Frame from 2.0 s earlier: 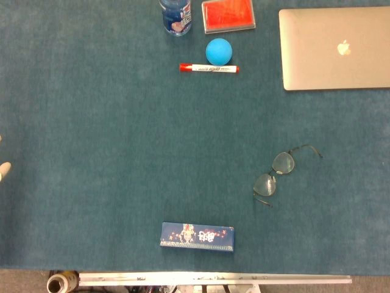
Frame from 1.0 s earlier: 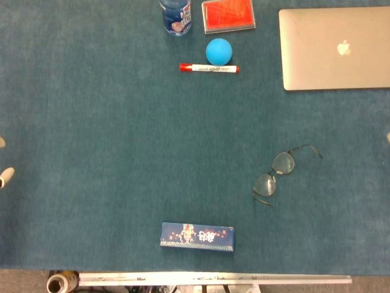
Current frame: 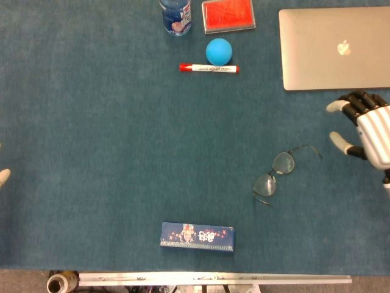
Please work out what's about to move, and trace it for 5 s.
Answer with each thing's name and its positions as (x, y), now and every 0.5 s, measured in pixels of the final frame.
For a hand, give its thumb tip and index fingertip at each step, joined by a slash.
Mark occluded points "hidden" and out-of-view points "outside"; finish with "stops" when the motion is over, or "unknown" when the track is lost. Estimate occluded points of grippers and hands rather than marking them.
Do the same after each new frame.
right robot hand: (332, 134)/(328, 109) (315, 138)/(309, 113) (303, 143)/(296, 119) (291, 152)/(283, 129) (281, 160)/(271, 138) (277, 167)/(267, 146) (277, 170)/(267, 150) (275, 168)/(265, 148) (266, 170)/(254, 148) (258, 190)/(242, 165) (249, 201)/(231, 179)

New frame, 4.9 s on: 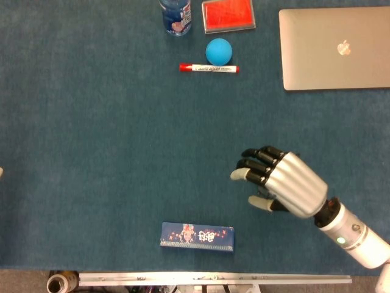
right robot hand: (250, 199)/(232, 177) (246, 209)/(227, 189) (249, 200)/(233, 183) (250, 197)/(235, 183) (247, 203)/(230, 192) (255, 196)/(239, 184) (266, 188)/(251, 175) (278, 180)/(263, 167) (289, 174)/(275, 160) (293, 169)/(280, 155) (292, 165)/(279, 151)

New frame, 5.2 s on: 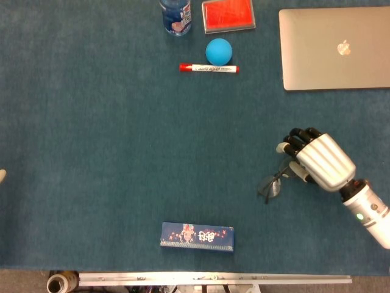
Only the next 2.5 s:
left robot hand: (4, 172)/(0, 146) (4, 171)/(0, 146) (4, 171)/(0, 146) (3, 171)/(0, 146) (4, 170)/(0, 145) (15, 165)/(7, 142)
right robot hand: (291, 164)/(278, 150) (293, 162)/(281, 149) (294, 162)/(282, 148) (299, 158)/(288, 144) (325, 146)/(312, 129) outside

